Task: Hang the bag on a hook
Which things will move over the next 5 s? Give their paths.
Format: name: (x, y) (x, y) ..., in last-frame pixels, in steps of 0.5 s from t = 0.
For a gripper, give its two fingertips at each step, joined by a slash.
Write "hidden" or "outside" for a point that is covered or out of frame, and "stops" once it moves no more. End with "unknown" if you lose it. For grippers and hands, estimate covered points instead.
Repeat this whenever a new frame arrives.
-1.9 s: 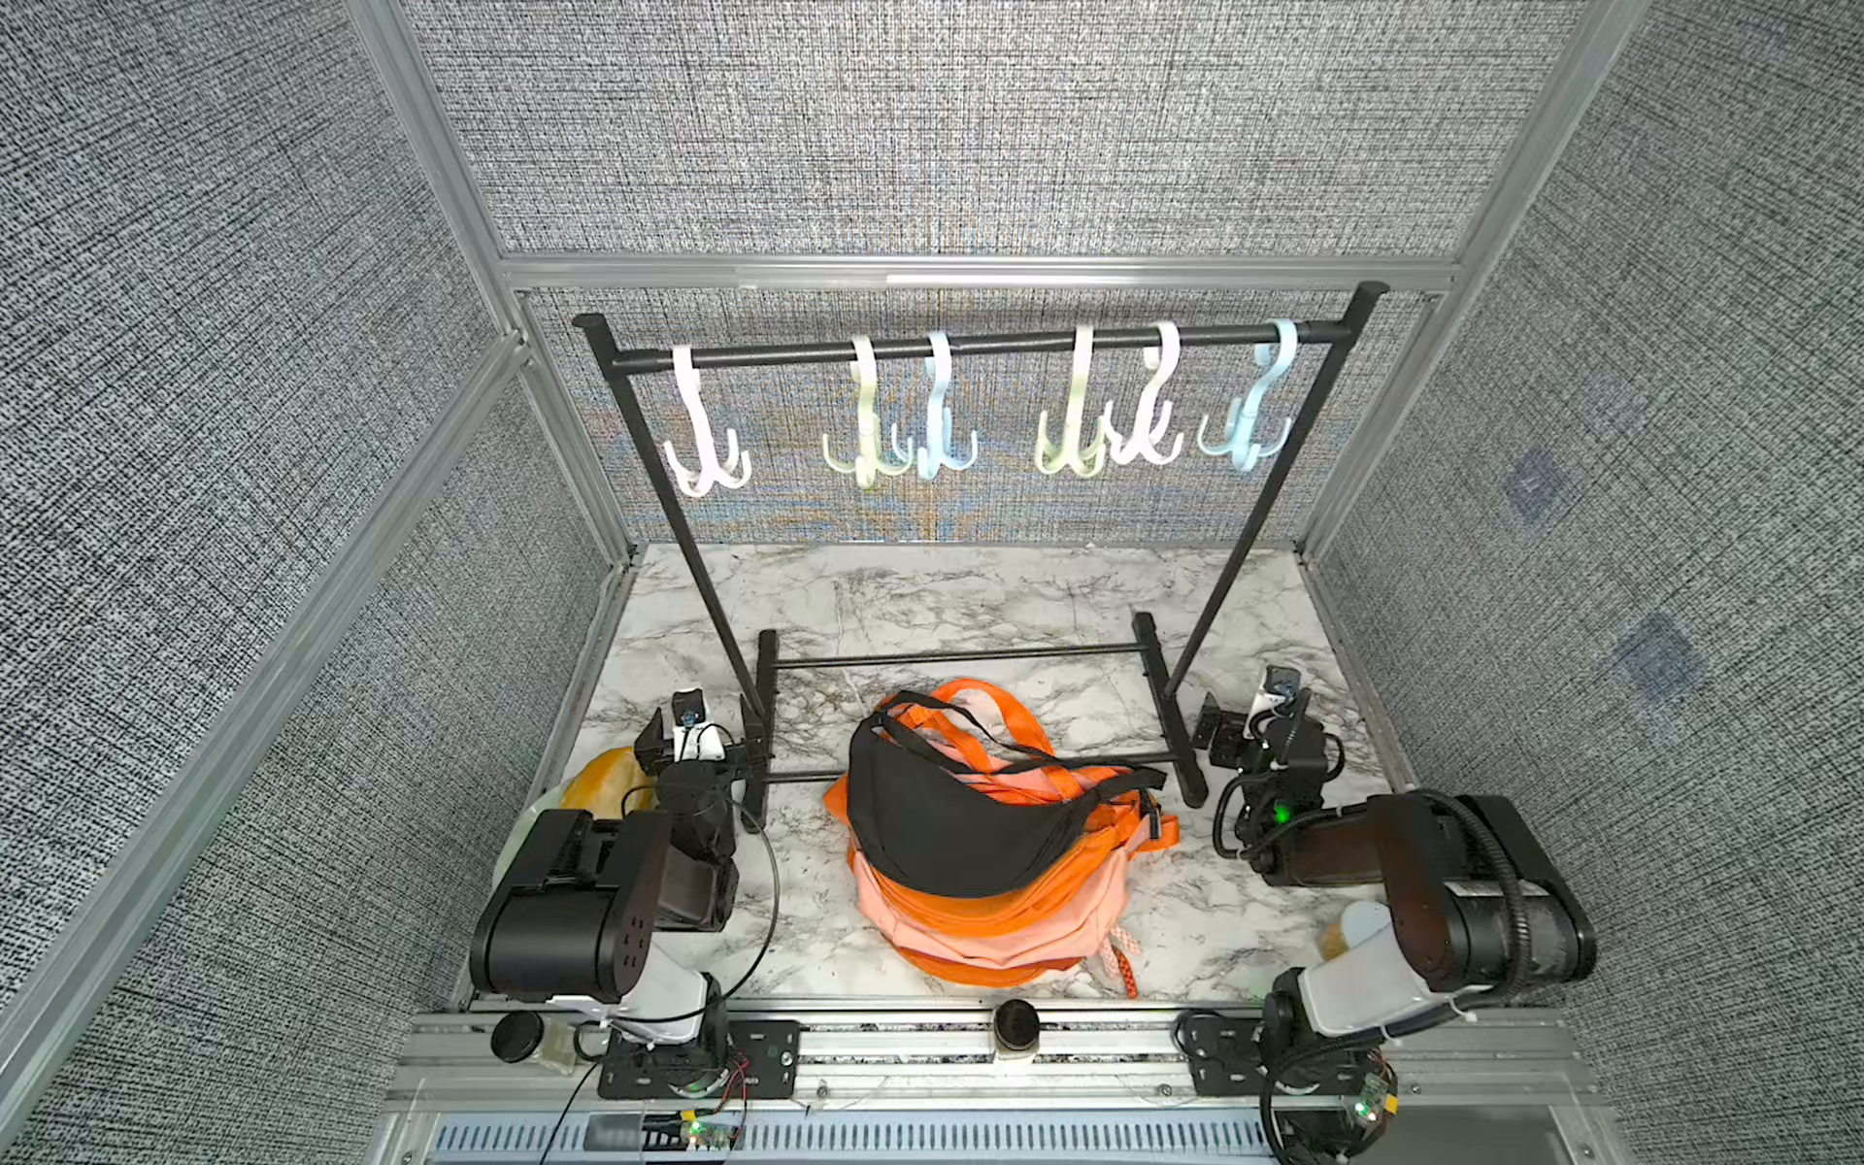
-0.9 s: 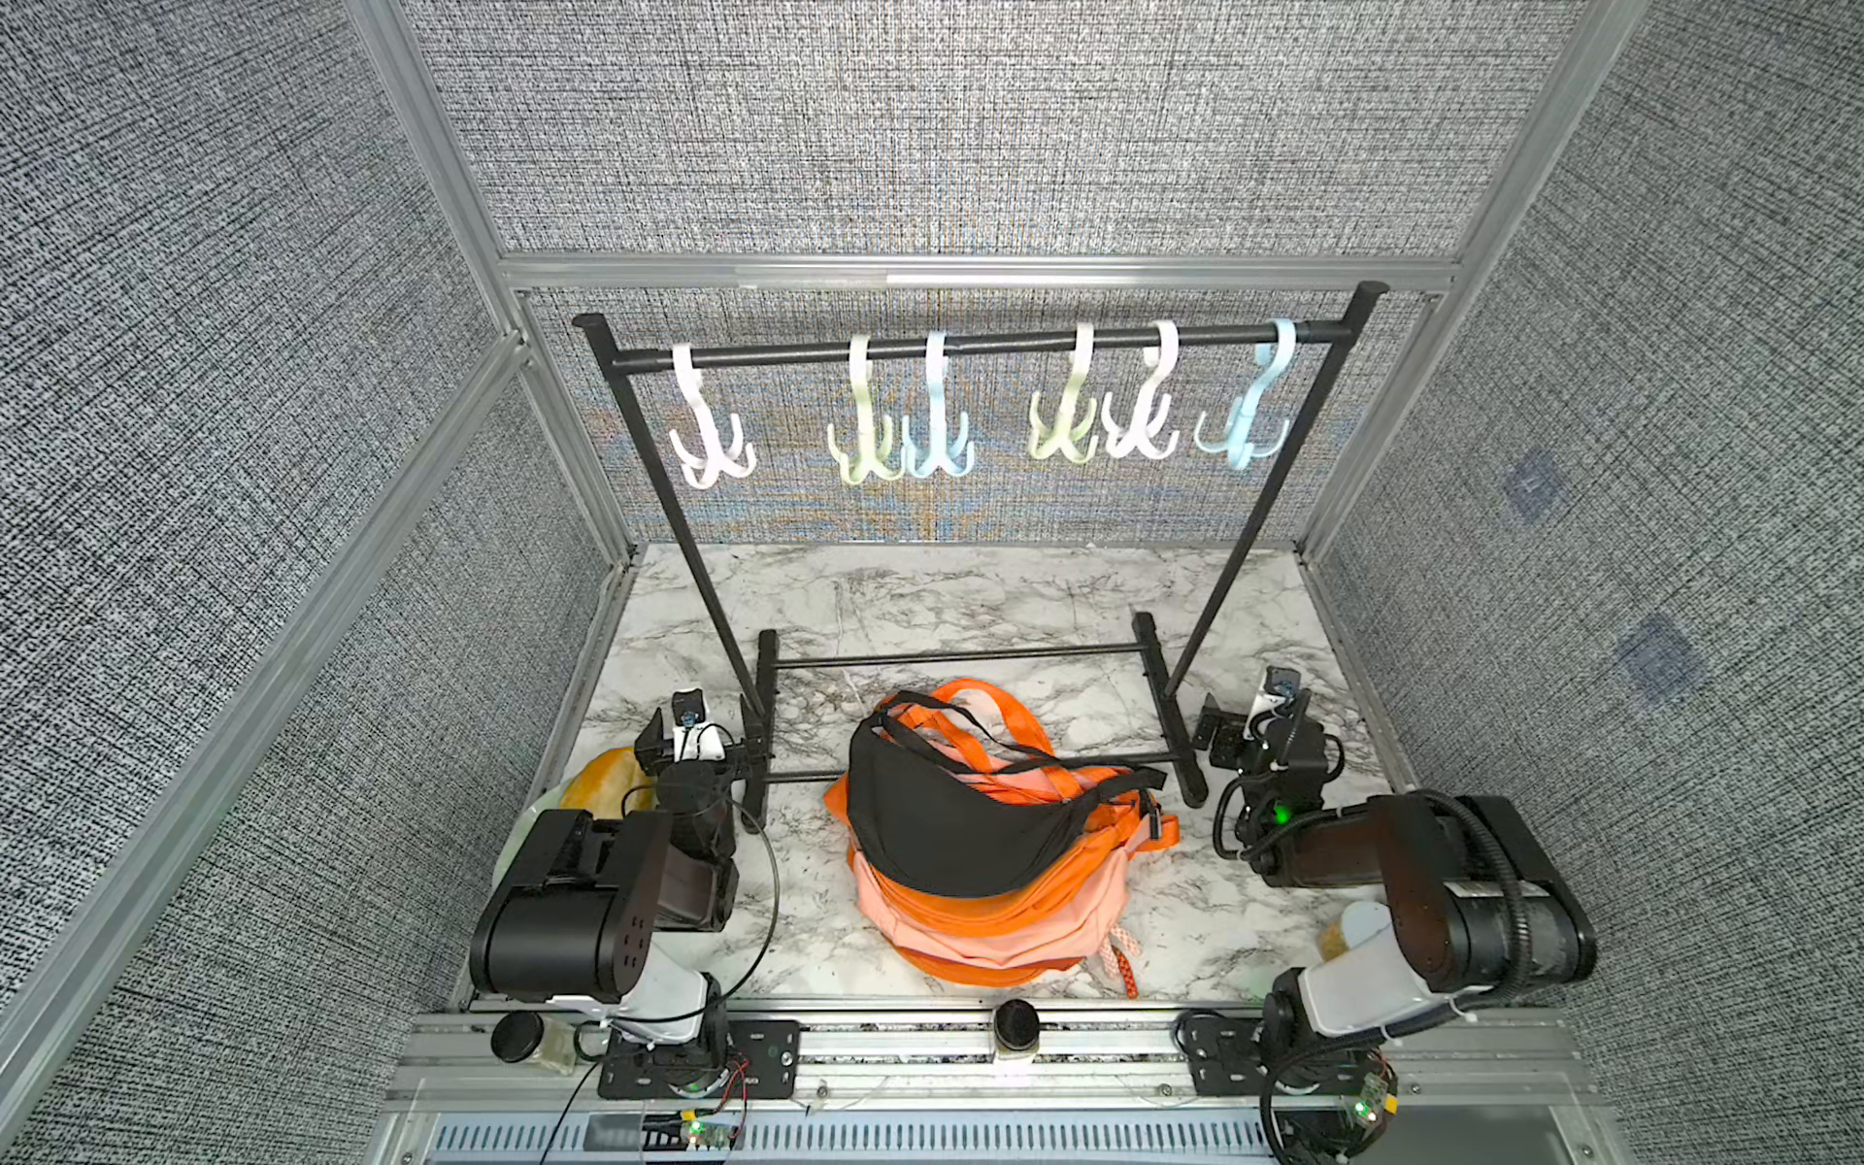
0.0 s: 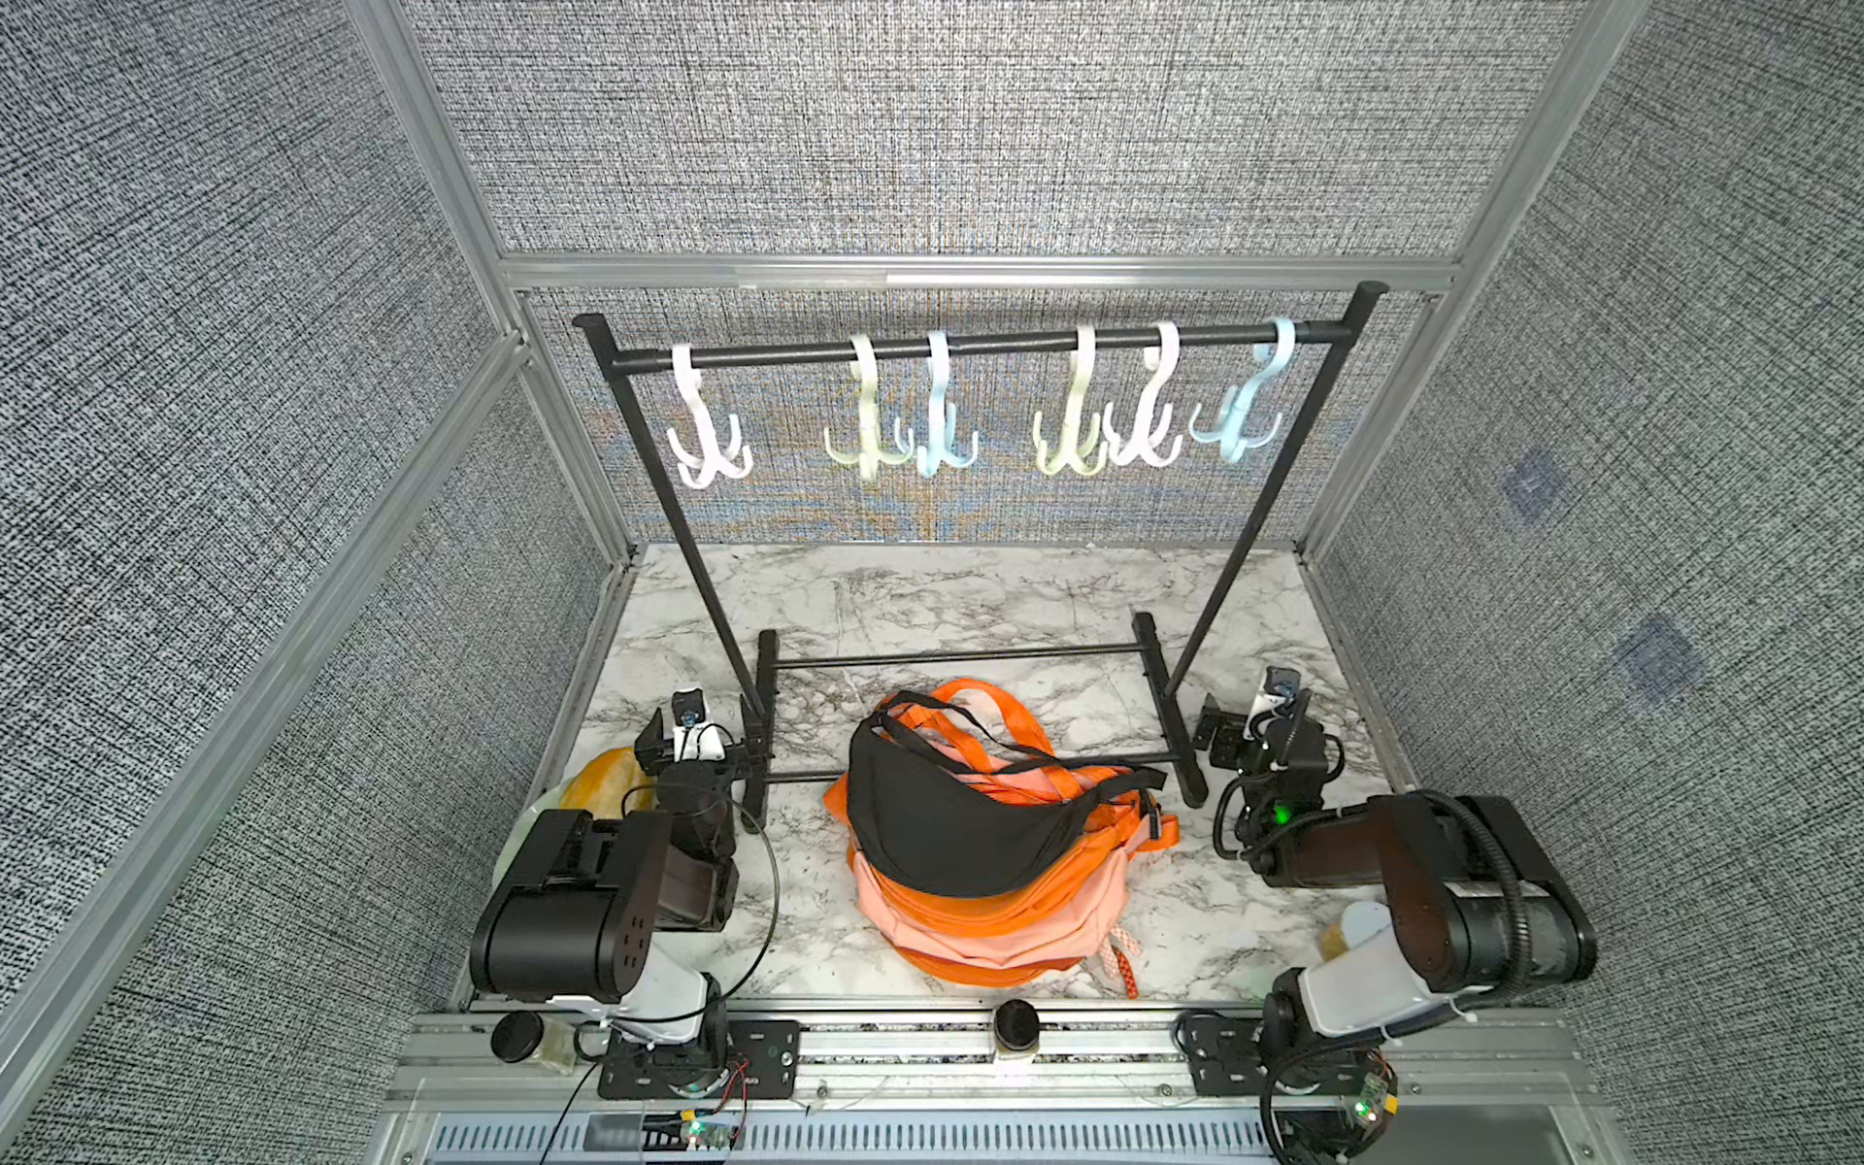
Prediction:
black sling bag: (964, 810) (964, 810) (964, 810) (964, 810) (964, 810) (958, 803) (958, 789) (1002, 702) (1011, 665) (1054, 638) (1037, 649)
robot's left gripper: (662, 711)/(740, 699) (631, 671)/(714, 651) (671, 672)/(745, 647) (742, 711)/(801, 691) (751, 735)/(806, 714) (749, 732)/(802, 710) (751, 716)/(802, 695) (860, 696)/(906, 686) (997, 667)/(1044, 664) (1033, 657)/(1037, 657) (1011, 657)/(1016, 660)
robot's right gripper: (1209, 697)/(1283, 709) (1221, 630)/(1302, 643) (1155, 674)/(1210, 687) (1021, 817)/(1065, 760) (940, 900)/(974, 834) (948, 908)/(971, 857) (955, 866)/(957, 862) (1035, 731)/(1038, 729) (1045, 712)/(1049, 709) (1031, 728)/(1035, 725) (1134, 687)/(1205, 661)

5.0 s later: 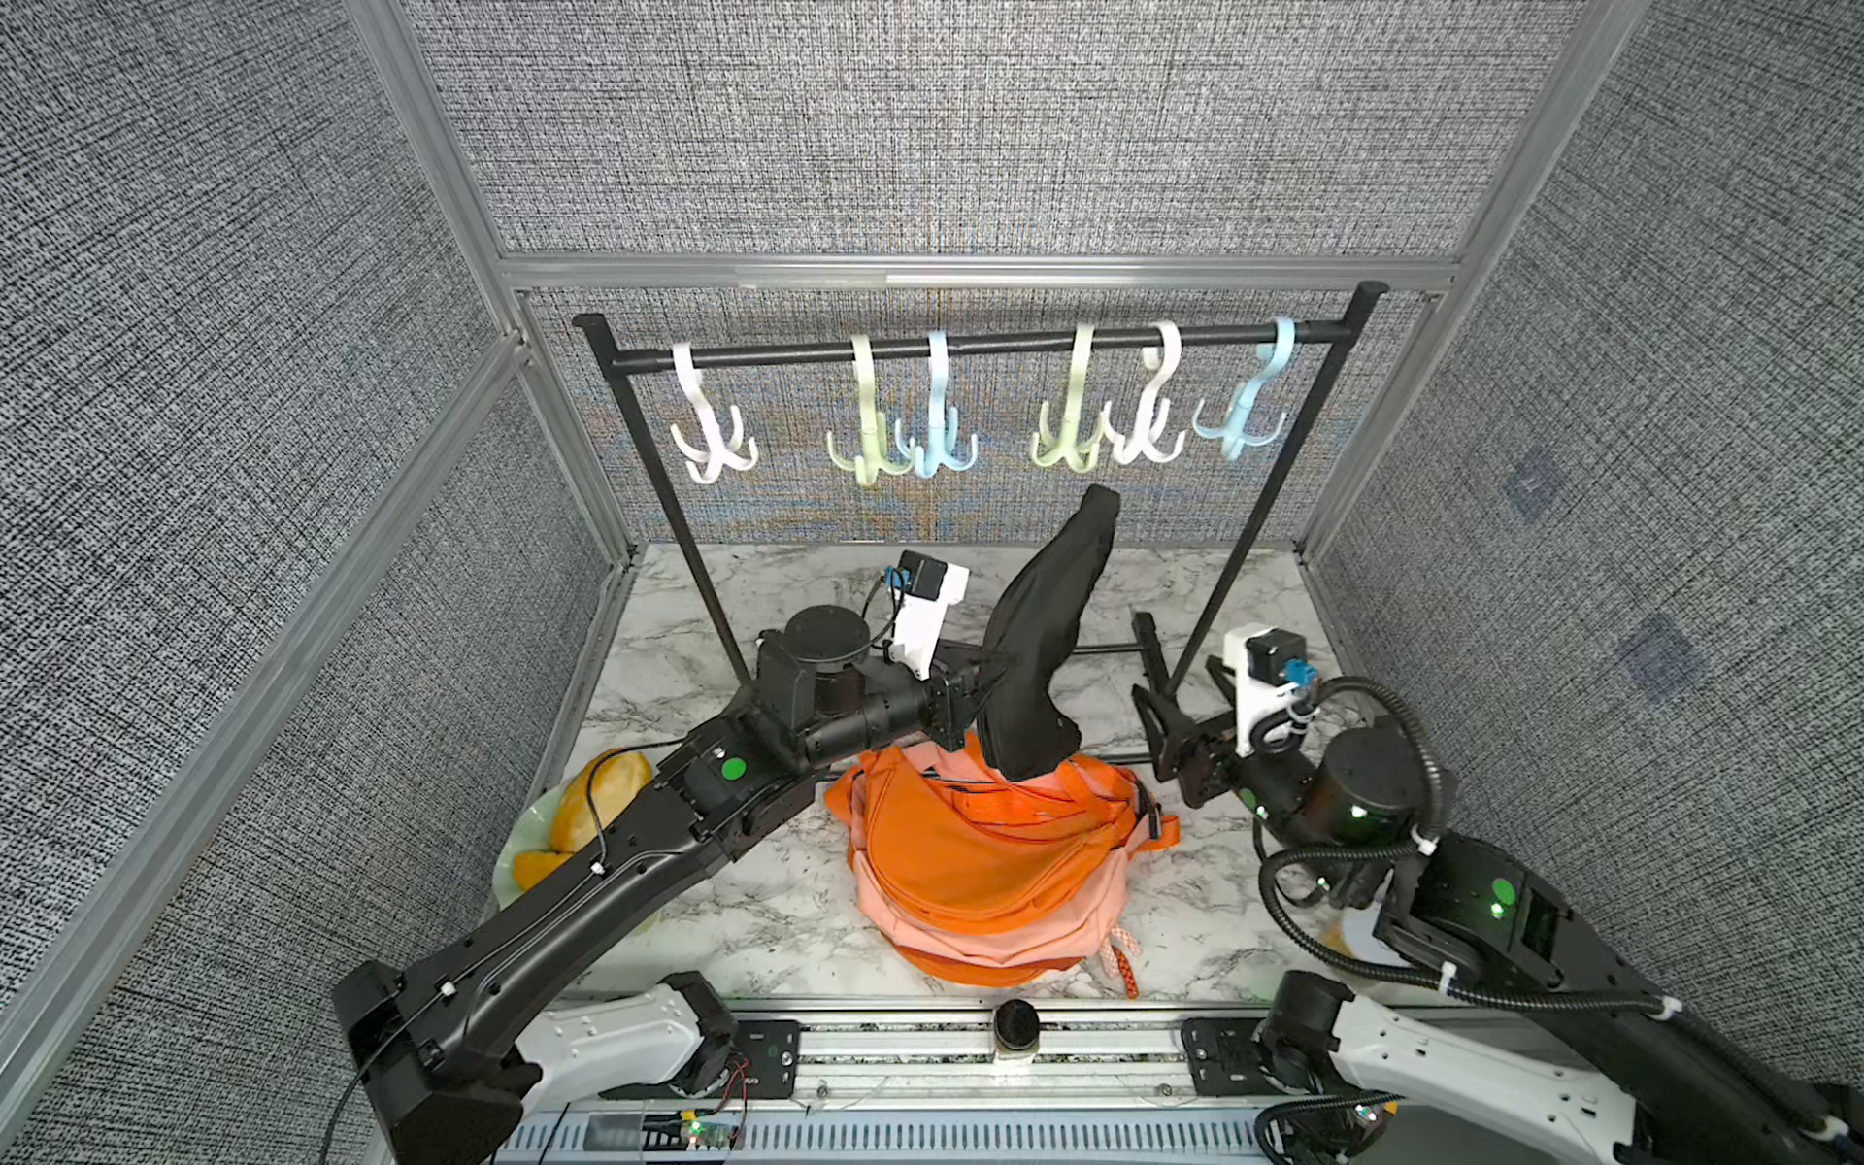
black sling bag: (1037, 649) (1034, 642) (1021, 658) (1012, 671) (1008, 683) (1005, 689) (1038, 708) (1096, 653) (1112, 635) stops
robot's left gripper: (1011, 657)/(1016, 660) (991, 656)/(996, 661) (975, 677)/(979, 682) (963, 688)/(967, 694) (957, 701)/(961, 707) (956, 710)/(960, 715) (959, 748)/(962, 754) (1027, 698)/(1029, 703) (1059, 680)/(1062, 684) stops
robot's right gripper: (1134, 687)/(1205, 661) (1109, 697)/(1179, 668) (1084, 650)/(1147, 618) (1088, 604)/(1136, 581) (1089, 594)/(1103, 585) (1087, 581)/(1090, 578) (1230, 557)/(1232, 556) (1321, 481)/(1324, 480) (1296, 444)/(1298, 444) (1288, 437)/(1290, 436) (1272, 457)/(1275, 456)

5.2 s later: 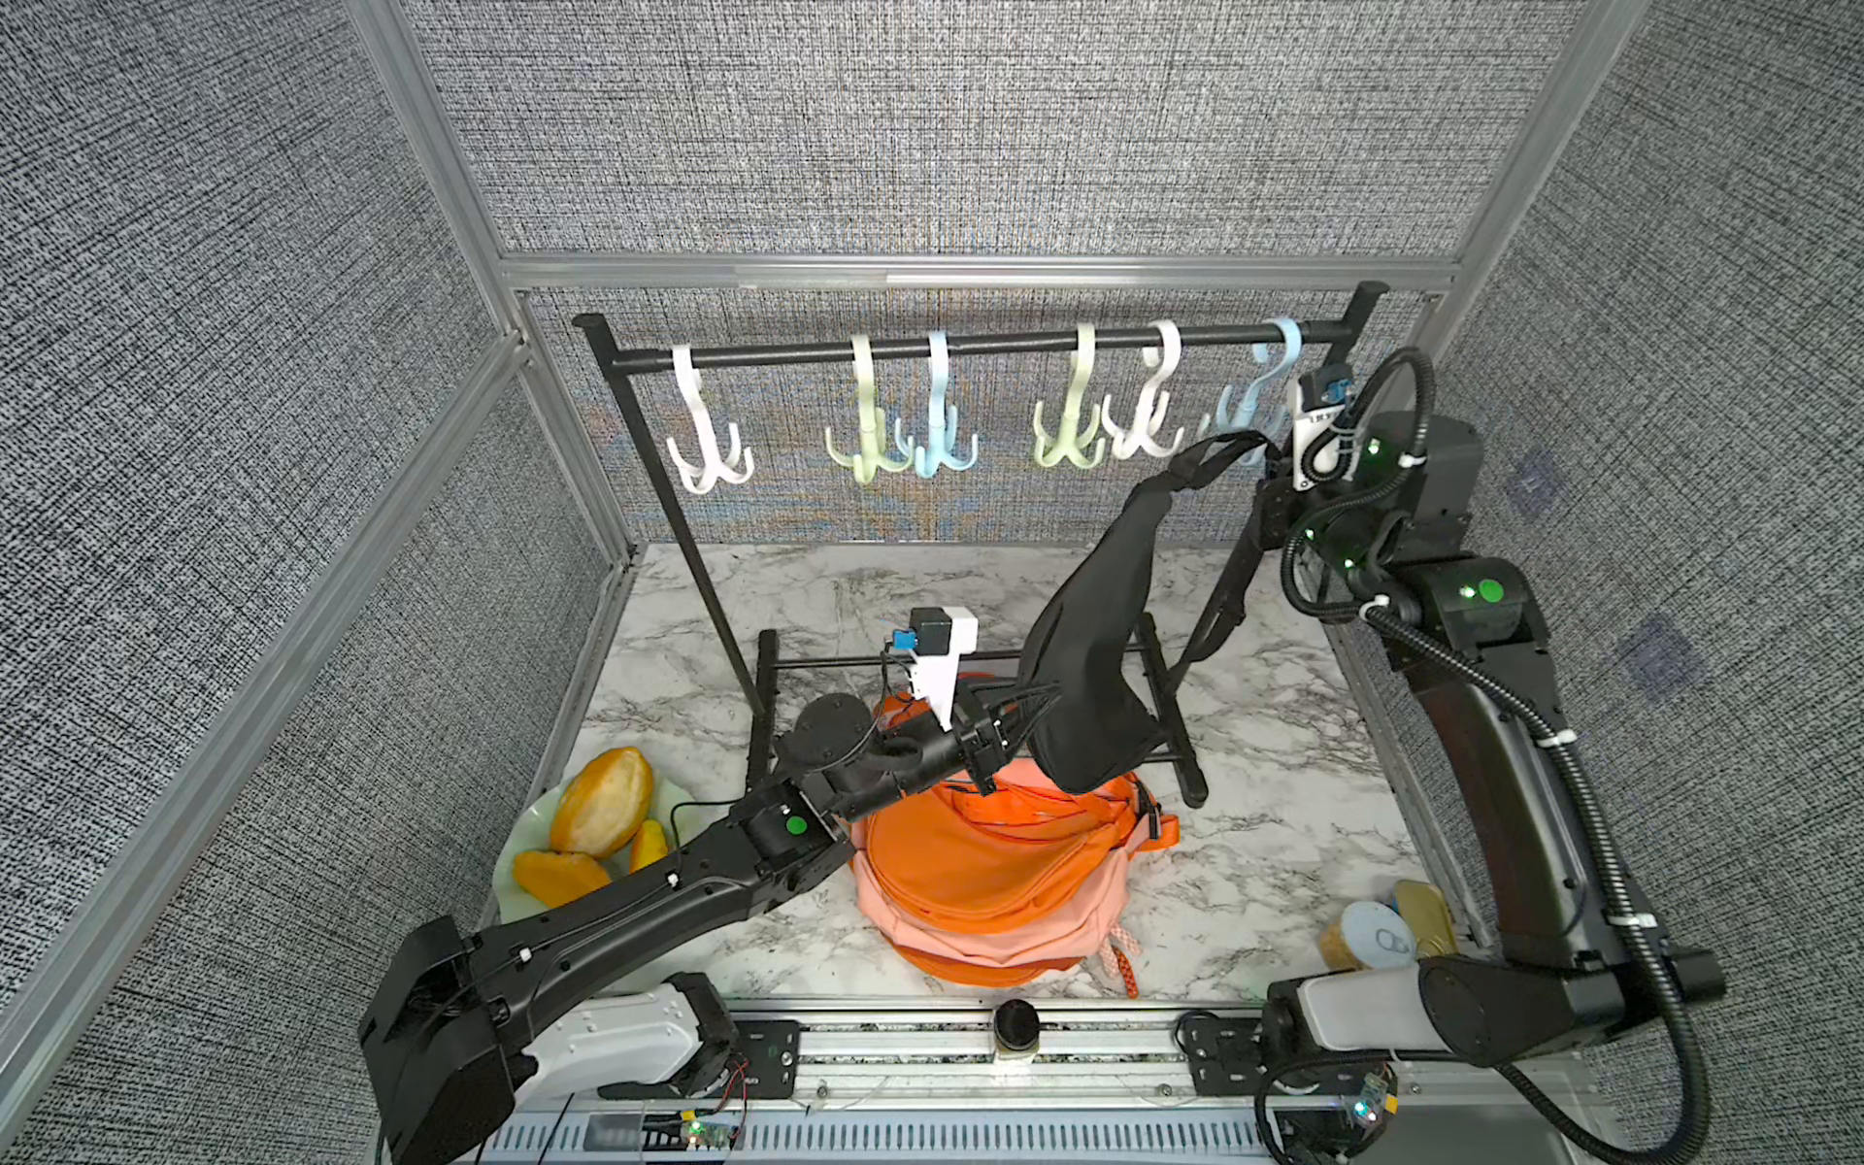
black sling bag: (1113, 644) (1130, 670) (1147, 697) (1164, 668) (1180, 632) (1181, 633) (1173, 627) stops
orange sling bag: (990, 821) (990, 821) (990, 821) (990, 821) (990, 821) (990, 821) (990, 821) (990, 821) (988, 820) (982, 812) (988, 783)
robot's left gripper: (1055, 684)/(1059, 687) (1065, 709)/(1069, 713) (1090, 728)/(1093, 731) (1133, 699)/(1135, 701) (1127, 644)/(1144, 650) (1091, 628)/(1139, 645) (1028, 662)/(1083, 685) (921, 711)/(983, 733) (849, 748)/(911, 765) (821, 754)/(884, 772) (823, 735)/(887, 756)
robot's right gripper: (1272, 464)/(1276, 463) (1251, 490)/(1310, 479) (1259, 524)/(1336, 514) (1232, 629)/(1305, 621) (1218, 660)/(1290, 653) (1220, 689)/(1313, 682) (1201, 727)/(1287, 712) (1121, 758)/(1195, 724) (998, 879)/(1042, 806) (967, 945)/(992, 869) (978, 895)/(979, 891)

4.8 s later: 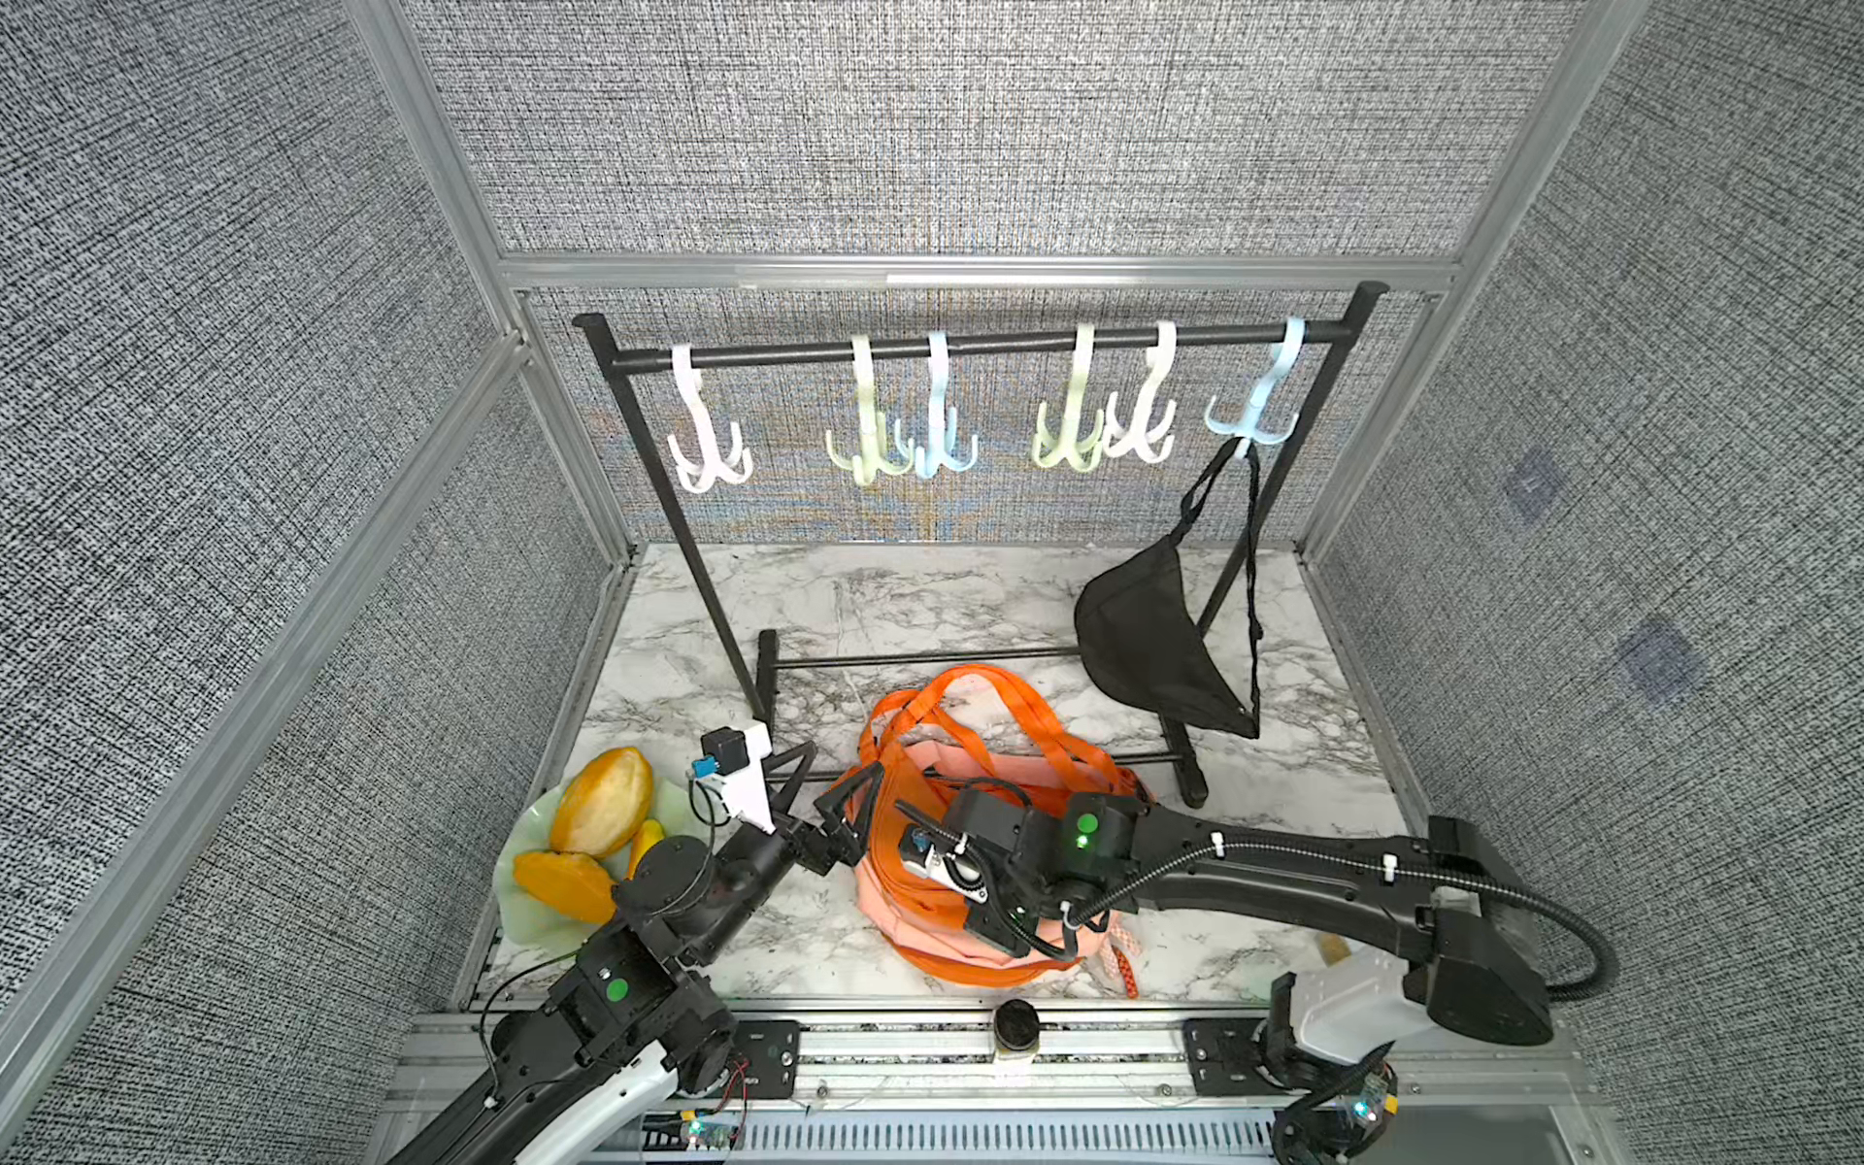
orange sling bag: (979, 801) (1007, 749) (1016, 714) (1012, 705) (1008, 702) (1008, 700) (1013, 699) (1006, 686) (995, 679) (984, 682) (970, 687)
robot's left gripper: (817, 746)/(880, 766) (871, 702)/(932, 726) (976, 720)/(1022, 744) (1008, 702)/(1050, 721) (998, 703)/(1009, 705) (993, 699)/(1019, 706) (997, 701)/(1002, 702) (969, 700)/(975, 704) (938, 710)/(941, 717) (923, 719)/(927, 726) (918, 724)/(921, 732)
robot's right gripper: (976, 909)/(977, 907) (1027, 789)/(1029, 786) (1081, 727)/(1084, 725) (1035, 751)/(1038, 749) (1024, 753)/(1028, 750) (1013, 755)/(1016, 751) (1003, 770)/(1035, 739) (1125, 713)/(1199, 679) (1108, 695)/(1172, 671) (1065, 678)/(1110, 657) (1046, 643)/(1066, 632)

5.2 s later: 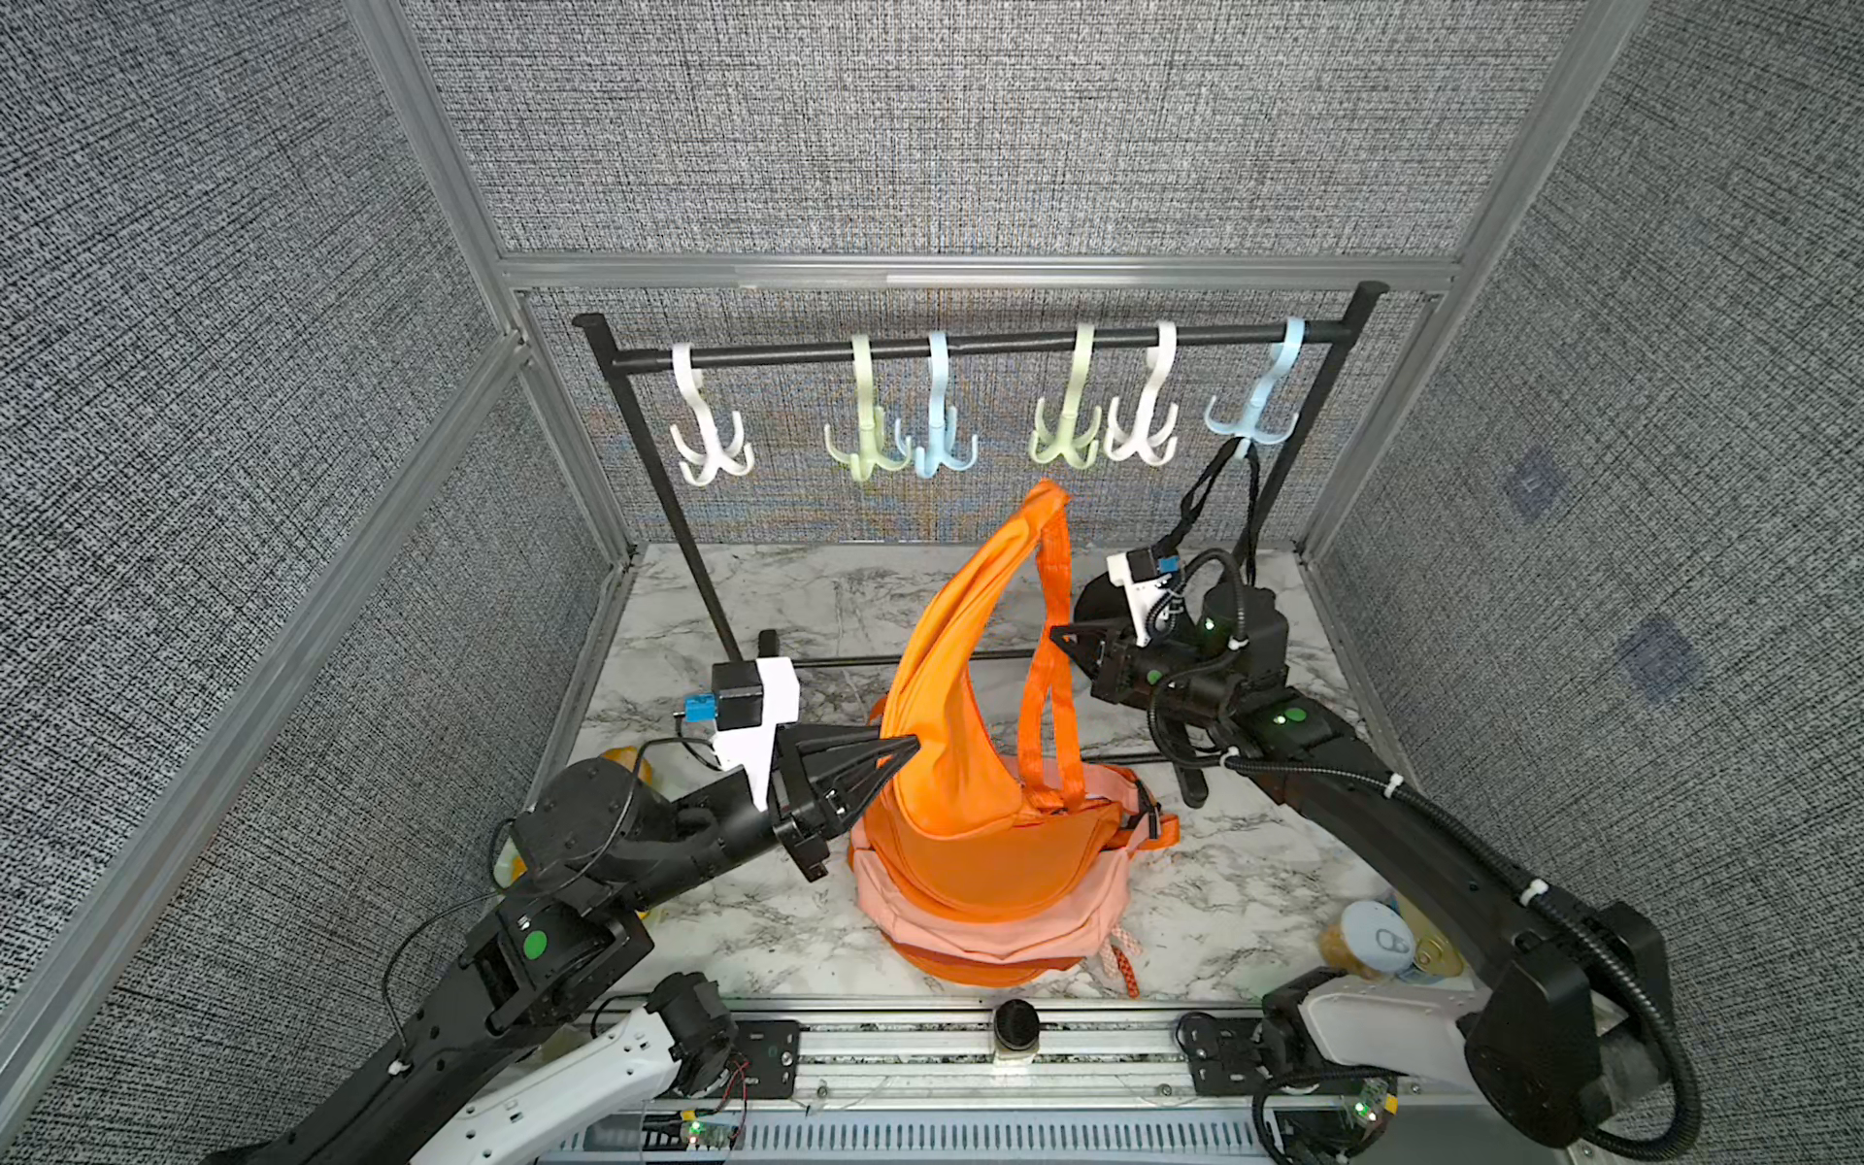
orange sling bag: (964, 690) (993, 690) (1046, 669) (1046, 679) (1052, 682) (1060, 668) (1089, 585) (1081, 600) (1095, 605) stops
orange sling bag: (987, 839) (987, 839) (987, 839) (987, 839) (987, 839) (987, 839) (987, 839) (985, 837) (976, 828) (967, 813) (979, 769)
robot's left gripper: (914, 730)/(917, 737) (908, 749)/(911, 756) (969, 739)/(971, 746) (975, 751)/(978, 758) (988, 748)/(991, 753) (981, 739)/(1020, 766) (962, 719)/(1011, 738) (866, 713)/(914, 707) (833, 738)/(869, 719) (818, 726)/(854, 710) (816, 706)/(853, 698)
robot's right gripper: (1051, 632)/(1052, 632) (1109, 594)/(1110, 593) (1204, 518)/(1205, 518) (1159, 526)/(1161, 526) (1152, 555)/(1159, 553) (1179, 609)/(1204, 604) (1108, 720)/(1147, 703) (987, 866)/(1020, 811) (975, 925)/(997, 870) (973, 932)/(990, 885) (984, 875)/(986, 870)

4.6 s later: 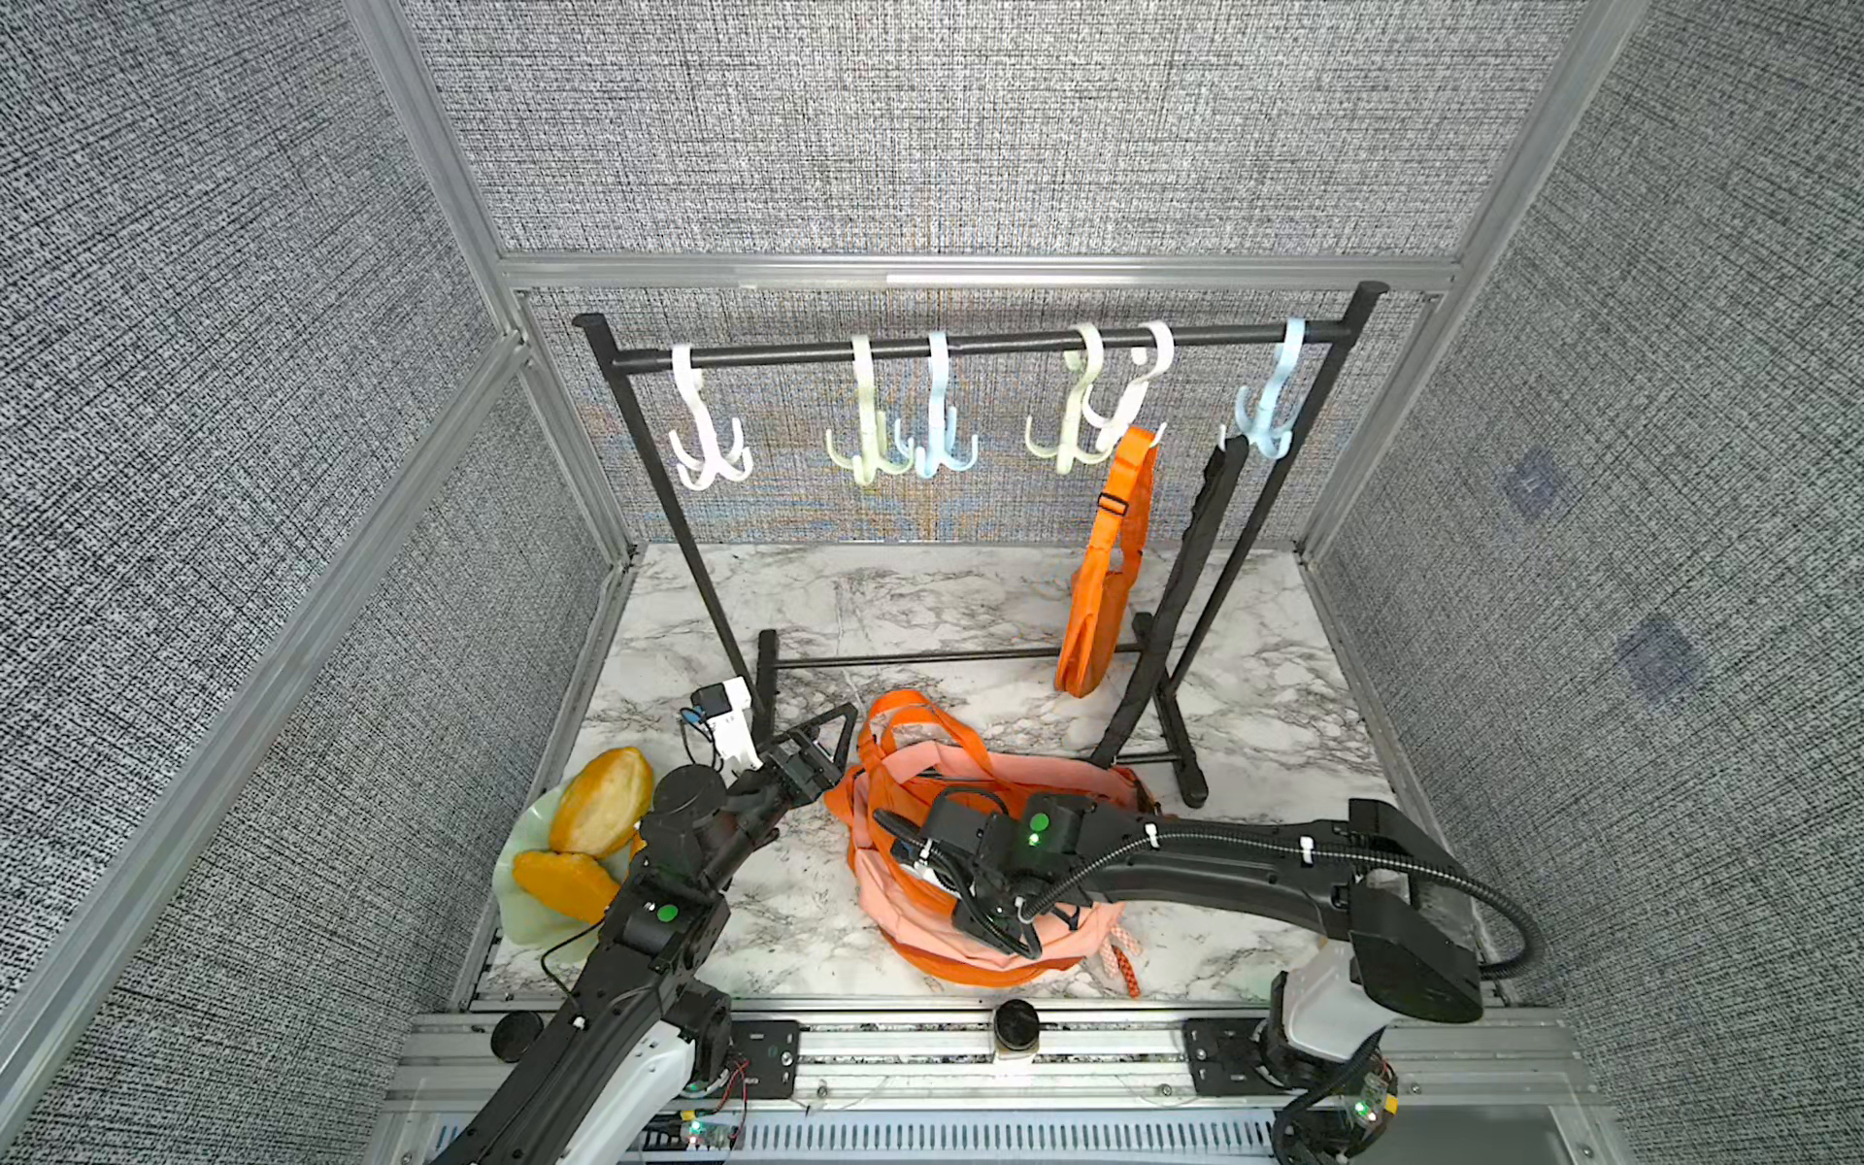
orange sling bag: (967, 813) (981, 758) (999, 713) (1009, 690) (987, 690) (979, 687) (980, 685) (979, 682) (994, 716) (989, 739) (974, 730)
robot's left gripper: (816, 725)/(852, 709) (822, 701)/(858, 698) (896, 711)/(931, 718) (953, 714)/(986, 724) (977, 699)/(1010, 707) (983, 699)/(996, 699) (970, 696)/(975, 697) (937, 690)/(943, 695) (932, 739)/(936, 747) (926, 758)/(929, 767) (914, 766)/(917, 775)
robot's right gripper: (975, 921)/(986, 890) (990, 855)/(992, 850) (1043, 752)/(1047, 749) (1044, 739)/(1048, 736) (1009, 750)/(1012, 746) (991, 753)/(995, 749) (979, 770)/(1012, 741) (1067, 726)/(1127, 692) (1095, 704)/(1171, 660) (1039, 660)/(1112, 618) (1074, 593)/(1114, 576)

